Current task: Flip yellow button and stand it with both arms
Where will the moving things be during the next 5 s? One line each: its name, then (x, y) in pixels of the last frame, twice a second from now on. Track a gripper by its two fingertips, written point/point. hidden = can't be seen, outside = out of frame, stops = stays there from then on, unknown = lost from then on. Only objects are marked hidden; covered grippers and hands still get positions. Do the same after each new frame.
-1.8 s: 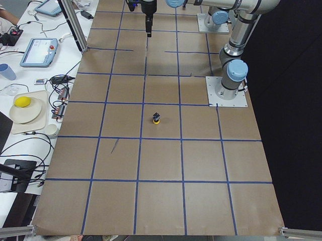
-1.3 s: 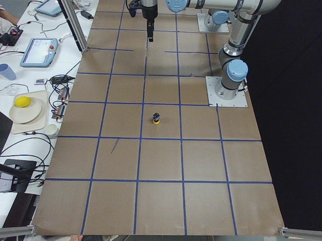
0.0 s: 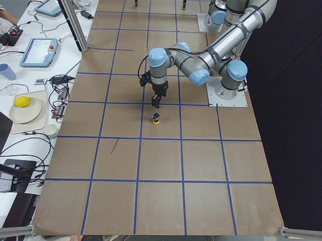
gripper: (157, 108)/(153, 105) (152, 115)/(147, 112) (151, 119)/(146, 116) (152, 120)/(148, 117) (153, 120)/(148, 117) (152, 119)/(148, 116) (150, 92)/(147, 89) (148, 62)/(145, 60) (145, 33)/(143, 30) outside outside

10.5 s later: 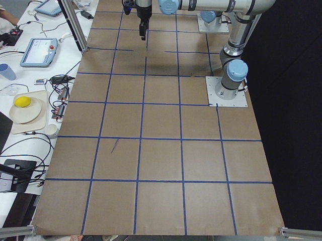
gripper: (143, 40)/(142, 36) (143, 40)/(142, 35) (143, 40)/(142, 35) (144, 39)/(143, 35) (145, 39)/(144, 34) (147, 39)/(146, 34) (150, 39)/(148, 35) (153, 40)/(151, 36) stops

